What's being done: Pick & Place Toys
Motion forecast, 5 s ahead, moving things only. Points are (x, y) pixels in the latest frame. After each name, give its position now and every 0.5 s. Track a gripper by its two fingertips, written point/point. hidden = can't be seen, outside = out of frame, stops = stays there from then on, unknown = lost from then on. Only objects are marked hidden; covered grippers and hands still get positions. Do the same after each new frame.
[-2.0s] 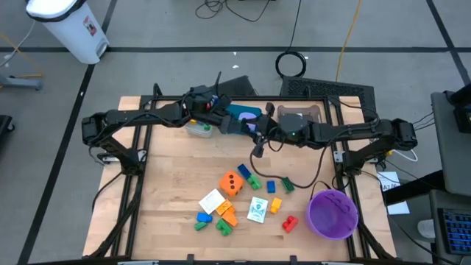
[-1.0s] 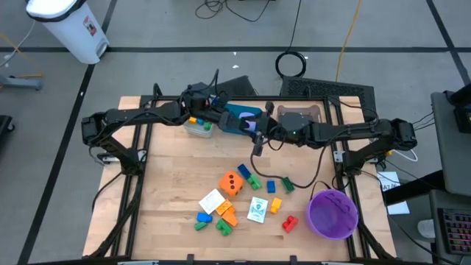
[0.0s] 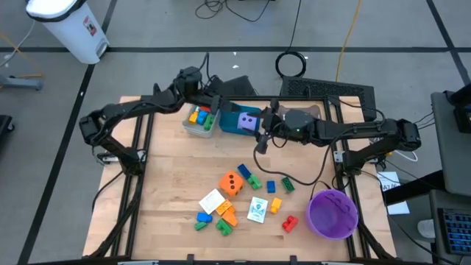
small green block: (235, 107) (221, 107) (210, 108) stops
robot's left gripper: (241, 109)/(241, 110) (219, 109)/(223, 112) (198, 99)/(205, 102) (200, 106)/(207, 109) (200, 105)/(207, 108) (201, 104)/(208, 106) (202, 104)/(211, 108) (207, 108)/(213, 112) (217, 142)/(219, 150) (230, 159)/(234, 169) (231, 164)/(235, 174)
robot's right gripper: (243, 127)/(247, 114) (244, 129)/(248, 117) (245, 124)/(250, 113) (247, 123)/(252, 113) (248, 124)/(252, 114) (248, 123)/(253, 113) (249, 122)/(253, 112) (247, 122)/(252, 113) (245, 142)/(250, 134) (275, 174)/(281, 167) (285, 183)/(293, 178)

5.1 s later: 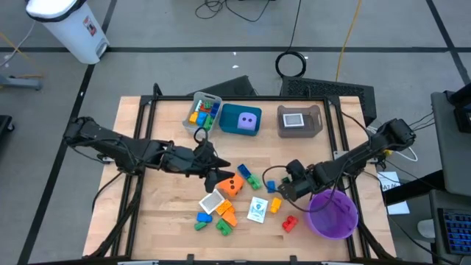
dark green block: (288, 184) (288, 184) (289, 182) (283, 178) (267, 169) (265, 166) (268, 166) (268, 166) (269, 166) (269, 168) (261, 158)
robot's left gripper: (231, 165)/(235, 174) (231, 163)/(235, 173) (231, 162)/(235, 171) (231, 159)/(236, 168) (237, 154)/(241, 160) (249, 158)/(255, 161) (261, 160)/(268, 163) (264, 162)/(271, 165) (265, 163)/(269, 164) (265, 164)/(268, 165) (263, 158)/(266, 160)
robot's right gripper: (286, 184)/(293, 179) (283, 185)/(291, 181) (287, 184)/(294, 180) (279, 181)/(284, 177) (261, 171)/(262, 167) (263, 170)/(265, 164) (264, 170)/(266, 163) (264, 170)/(266, 163) (264, 170)/(266, 163) (265, 176)/(267, 165) (273, 170)/(275, 159)

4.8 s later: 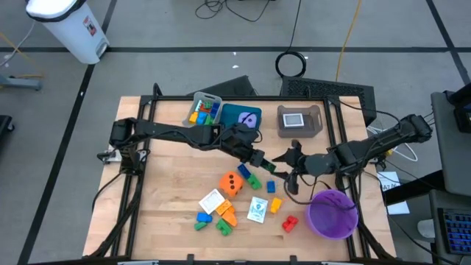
dark green block: (269, 166) (250, 146) (210, 120) (203, 121) (204, 124) (205, 126) (205, 126) (202, 127) stops
robot's left gripper: (264, 161)/(267, 163) (245, 141)/(249, 143) (205, 118)/(209, 119) (193, 117)/(197, 118) (197, 122)/(201, 123) (200, 124)/(204, 125) (201, 123)/(206, 124) (202, 120)/(210, 122) (205, 103)/(211, 106) (213, 118)/(214, 126) (223, 173)/(225, 184)
robot's right gripper: (270, 172)/(272, 161) (275, 170)/(277, 160) (276, 170)/(280, 161) (276, 168)/(280, 159) (276, 162)/(280, 154) stops

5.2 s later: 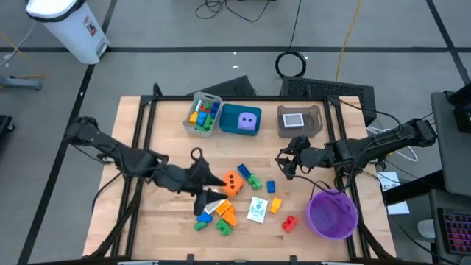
robot's left gripper: (227, 185)/(229, 197) (217, 202)/(219, 212) (204, 205)/(209, 213) (202, 205)/(207, 213) (210, 198)/(214, 207) (222, 184)/(227, 195) (228, 179)/(234, 189) (230, 170)/(238, 178) (233, 170)/(242, 178) (228, 171)/(241, 183) (226, 170)/(239, 183)
robot's right gripper: (275, 159)/(280, 151) (275, 159)/(280, 151) (274, 158)/(279, 151) (265, 154)/(268, 147) (264, 168)/(264, 162) (259, 179)/(258, 171) (261, 167)/(264, 156) (271, 155)/(275, 144) stops

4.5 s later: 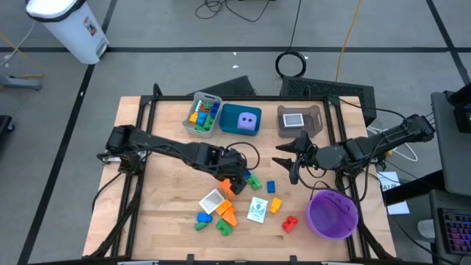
robot's left gripper: (228, 171)/(241, 183) (226, 170)/(239, 183) (227, 173)/(240, 186) (229, 175)/(242, 189) (227, 176)/(238, 191) (225, 177)/(238, 190) (223, 178)/(239, 188) (226, 171)/(239, 184) (231, 171)/(232, 191) (233, 177)/(230, 197) (235, 174)/(233, 194)

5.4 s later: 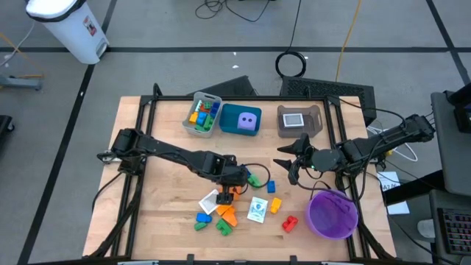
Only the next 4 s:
orange die: (232, 188) (232, 190) (232, 191) (232, 191) (230, 189) (228, 188) (227, 183) (226, 159) (224, 123)
robot's left gripper: (235, 174)/(233, 194) (235, 177)/(233, 197) (232, 183)/(230, 202) (231, 184)/(231, 200) (231, 180)/(231, 191) (229, 178)/(229, 185) (228, 176)/(228, 183) (232, 154)/(232, 162) (225, 114)/(225, 122)

